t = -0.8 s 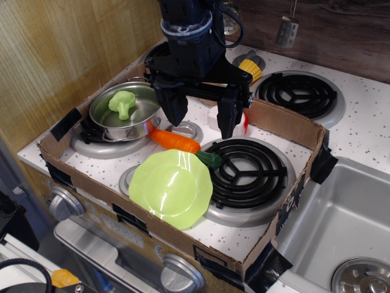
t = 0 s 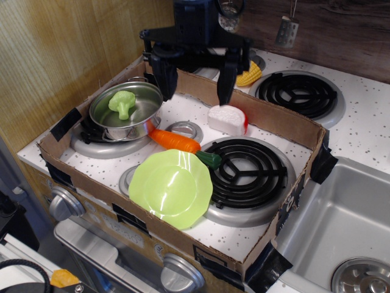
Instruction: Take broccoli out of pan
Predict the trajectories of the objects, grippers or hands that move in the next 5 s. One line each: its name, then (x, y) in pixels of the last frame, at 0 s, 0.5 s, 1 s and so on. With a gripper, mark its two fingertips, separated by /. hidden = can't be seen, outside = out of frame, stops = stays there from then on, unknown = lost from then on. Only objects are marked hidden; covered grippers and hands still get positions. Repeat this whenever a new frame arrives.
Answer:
green toy broccoli: (122, 104) (122, 104) (122, 104) (122, 104) (125, 102) (128, 100) (132, 89) (129, 64) (126, 40) (160, 31) (224, 76)
silver metal pan: (126, 111) (126, 111) (126, 111) (126, 111) (128, 110) (130, 108) (132, 106) (133, 104) (135, 102) stops
orange toy carrot: (184, 146) (184, 146) (184, 146) (184, 146) (186, 145) (189, 143) (191, 141) (190, 141) (190, 141) (188, 143) (185, 146)
black robot gripper: (167, 100)/(223, 104) (143, 82)/(195, 83) (125, 84)/(173, 84) (107, 91)/(152, 91) (106, 99)/(150, 99) (110, 107)/(152, 105) (114, 100)/(151, 99) (115, 78)/(143, 78) (116, 55)/(135, 56) (152, 45)/(170, 47) (225, 90)/(243, 88)

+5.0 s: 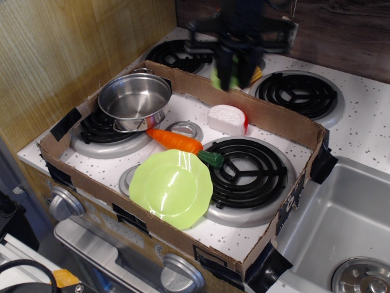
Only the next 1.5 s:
green toy broccoli: (224, 76) (257, 125) (254, 146) (250, 167)
black robot gripper: (225, 90)/(243, 88) (257, 139)/(278, 137) (250, 157)/(281, 154) (244, 176)/(285, 171)

